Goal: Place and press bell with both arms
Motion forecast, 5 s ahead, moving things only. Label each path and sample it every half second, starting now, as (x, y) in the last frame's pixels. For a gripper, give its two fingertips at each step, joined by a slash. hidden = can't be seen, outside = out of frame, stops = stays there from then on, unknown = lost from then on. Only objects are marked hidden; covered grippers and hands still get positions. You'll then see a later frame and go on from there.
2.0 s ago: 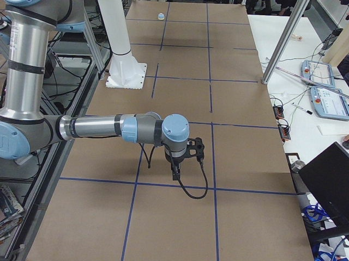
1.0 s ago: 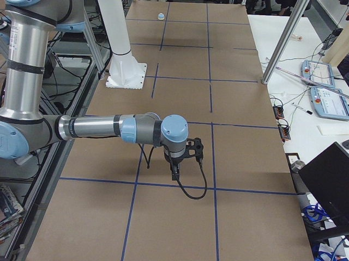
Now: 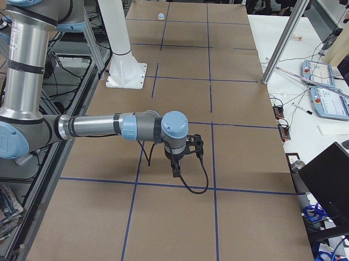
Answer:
small blue and white bell: (161, 17) (161, 17) (161, 17) (161, 17) (161, 17) (161, 17) (161, 17) (163, 19) (170, 23) (179, 36) (190, 56)
robot's left gripper: outside (177, 3)/(175, 7) (171, 11)/(168, 15) (166, 12)/(163, 16) (164, 14)/(160, 18) (163, 14)/(159, 18) (162, 15)/(159, 19) (163, 17)/(160, 19) (170, 21)/(168, 23) (183, 33)/(182, 34) (191, 54)/(191, 56)
robot's right gripper: (174, 154)/(176, 173) (174, 151)/(177, 170) (174, 149)/(177, 168) (174, 148)/(177, 167) (174, 148)/(177, 167) (174, 147)/(177, 166) (175, 146)/(178, 164) stops

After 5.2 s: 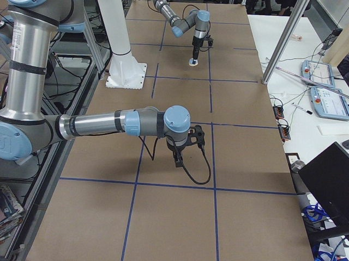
small blue and white bell: (193, 62) (194, 68) (196, 74) (196, 77) stops
robot's left gripper: (192, 61)/(193, 64) (194, 72)/(194, 77) (196, 74)/(196, 78) (196, 73)/(196, 79) (202, 62)/(204, 69) (202, 32)/(203, 37) (198, 8)/(196, 13) (194, 0)/(190, 5) stops
robot's right gripper: (175, 144)/(178, 163) (175, 145)/(178, 163) (174, 145)/(177, 164) (174, 145)/(177, 164) (174, 145)/(178, 163) (176, 144)/(179, 162) (187, 130)/(190, 148) (199, 90)/(200, 104) (200, 70)/(200, 77) (200, 71)/(200, 71) (198, 74)/(198, 74)

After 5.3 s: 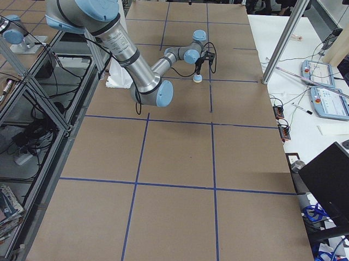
robot's left gripper: outside/(190, 5) outside/(190, 5) outside/(190, 5) (193, 0)/(189, 5) outside/(188, 3) outside outside outside outside outside outside
robot's right gripper: (198, 75)/(198, 75) (197, 76)/(197, 76) (199, 74)/(199, 74) (201, 75)/(201, 76) (205, 95)/(204, 105) (196, 129)/(197, 147) (183, 154)/(185, 173) (181, 160)/(183, 179) (180, 159)/(181, 178) (178, 158)/(180, 177) (176, 157)/(178, 176)

